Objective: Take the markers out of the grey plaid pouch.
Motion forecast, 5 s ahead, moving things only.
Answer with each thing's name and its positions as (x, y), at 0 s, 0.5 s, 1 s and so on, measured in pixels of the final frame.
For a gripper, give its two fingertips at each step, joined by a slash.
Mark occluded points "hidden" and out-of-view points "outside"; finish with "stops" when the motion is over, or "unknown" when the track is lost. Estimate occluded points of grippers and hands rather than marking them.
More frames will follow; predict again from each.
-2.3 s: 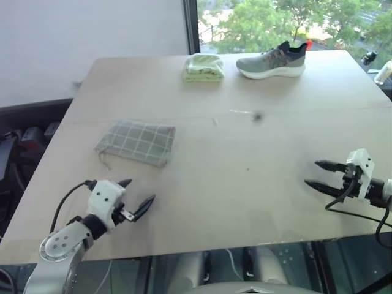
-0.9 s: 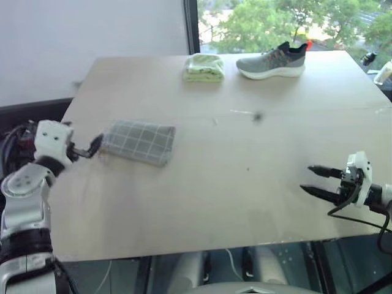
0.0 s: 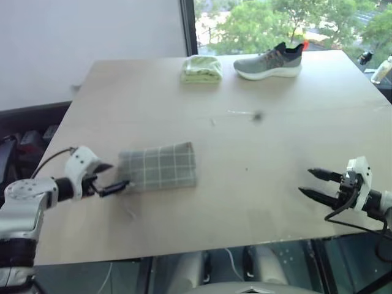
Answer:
grey plaid pouch: (157, 168) (185, 168) (203, 164) (204, 164) (207, 158) (210, 148) (213, 141) (215, 141) (215, 141) (213, 140) (211, 139)
left gripper: (113, 166)/(130, 182) (152, 184)/(166, 204) (176, 185)/(184, 214) (182, 180)/(182, 213) (191, 169)/(190, 197) (196, 160)/(194, 175) (197, 161)/(196, 165) (198, 160)/(198, 165) (200, 160)/(199, 170) (201, 157)/(201, 165) (202, 156)/(200, 161)
right gripper: (307, 170)/(298, 188) (305, 168)/(296, 187) (304, 170)/(294, 188) (304, 170)/(294, 188) (304, 166)/(293, 185) (298, 165)/(287, 182) (268, 164)/(257, 181) (236, 165)/(227, 179) (220, 168)/(215, 175) (214, 170)/(212, 173) (216, 166)/(214, 169)

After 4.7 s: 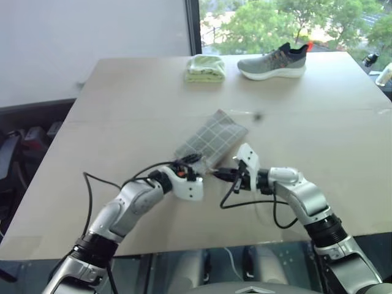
grey plaid pouch: (211, 140) (211, 139) (214, 130) (208, 131) (211, 131) (210, 131) (210, 130) (211, 130) (213, 131) (220, 134) (227, 137)
left gripper: (202, 155)/(201, 159) (202, 156)/(200, 163) (205, 159)/(205, 164) (200, 147)/(202, 151) (196, 149)/(198, 154) (200, 154)/(203, 162) (197, 149)/(205, 164) (203, 146)/(205, 156) (206, 145)/(205, 154) (210, 146)/(207, 155) (215, 146)/(212, 157)
right gripper: (213, 170)/(211, 173) (219, 162)/(217, 165) (238, 137)/(236, 140) (216, 150)/(215, 153) (217, 151)/(215, 153) (213, 148)/(211, 150) (213, 148)/(211, 150) (212, 149)/(210, 151) (218, 144)/(216, 147) (241, 132)/(238, 135) (264, 125)/(262, 127)

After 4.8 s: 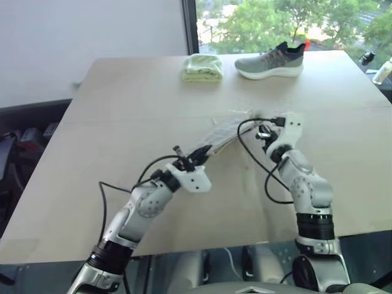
grey plaid pouch: (225, 136) (230, 139) (231, 139) (233, 140) (235, 141) (237, 146) (238, 152) (238, 154) (238, 154) stops
left gripper: (212, 145)/(209, 156) (220, 148)/(217, 158) (217, 147)/(214, 157) (213, 146)/(211, 156) (214, 146)/(211, 156) (221, 147)/(219, 157) (226, 154)/(228, 162) (228, 160)/(230, 168) (227, 159)/(229, 167) (225, 158)/(228, 165) (218, 155)/(221, 161)
right gripper: (262, 125)/(259, 127) (268, 125)/(266, 127) (271, 131)/(267, 134) (273, 137)/(268, 140) (263, 141)/(257, 145) (239, 143)/(235, 146) (234, 149)/(232, 155) (230, 154)/(230, 163) (226, 154)/(227, 163) (228, 152)/(229, 157) (246, 155)/(247, 161)

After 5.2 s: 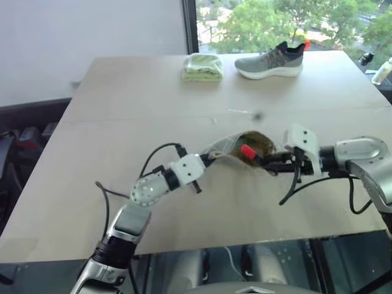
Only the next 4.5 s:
grey plaid pouch: (238, 150) (228, 140) (236, 140) (244, 146) (249, 154) (246, 154) (243, 152) (235, 147) (208, 139) (190, 138)
black marker with red cap: (259, 160) (313, 140) (298, 158) (299, 159) (299, 159) (296, 159) (298, 159) stops
green highlighter: (241, 143) hidden hidden hidden hidden hidden hidden (253, 162) (306, 145) (331, 154)
left gripper: (213, 154)/(216, 159) (205, 153)/(208, 158) (211, 151)/(215, 157) (222, 149)/(227, 155) (229, 164)/(236, 168) (228, 167)/(235, 172) (223, 165)/(230, 169) (215, 162)/(221, 165) (192, 160)/(198, 164) (174, 156)/(181, 163)
right gripper: (257, 159)/(258, 165) (318, 137)/(314, 146) (281, 124)/(274, 137) (244, 141)/(240, 149) (239, 156)/(241, 164) (232, 162)/(235, 168) (233, 160)/(235, 165) (249, 157)/(249, 167) (307, 141)/(303, 149) (322, 128)/(306, 143)

